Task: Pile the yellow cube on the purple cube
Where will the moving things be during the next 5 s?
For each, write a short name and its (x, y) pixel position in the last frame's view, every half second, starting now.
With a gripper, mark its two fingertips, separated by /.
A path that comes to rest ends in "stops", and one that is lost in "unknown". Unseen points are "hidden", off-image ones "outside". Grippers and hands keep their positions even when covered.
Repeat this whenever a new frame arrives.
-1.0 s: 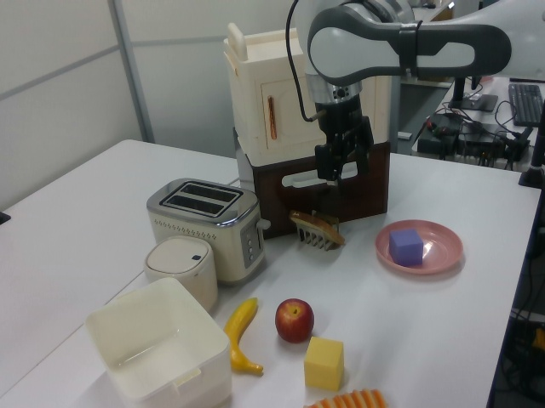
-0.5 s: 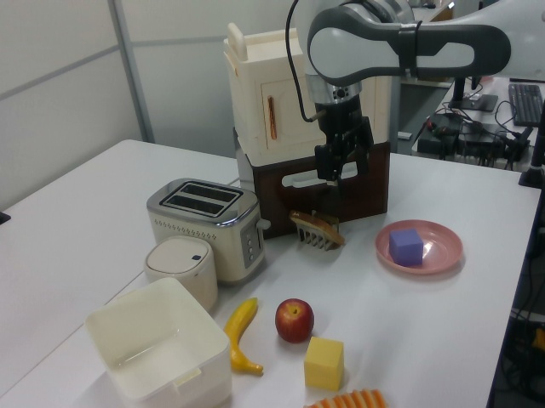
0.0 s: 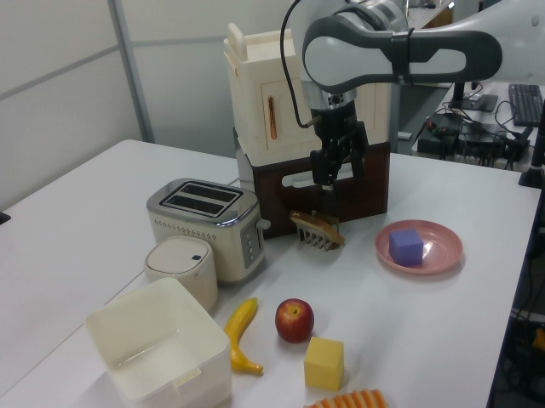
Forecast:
yellow cube: (324, 363) (324, 363) (324, 363) (323, 370) (321, 369) (330, 291) (366, 215) (401, 211) (403, 218) (411, 220) (410, 226)
gripper: (359, 178)/(335, 199) (336, 207)/(315, 231) (313, 295)/(300, 327) (324, 347)/(316, 384) (325, 351)/(317, 387) (323, 295)/(314, 316) (372, 206)/(363, 218) (406, 206)/(398, 216) (406, 212)/(399, 223) (415, 214)/(410, 224) (416, 208)/(408, 224)

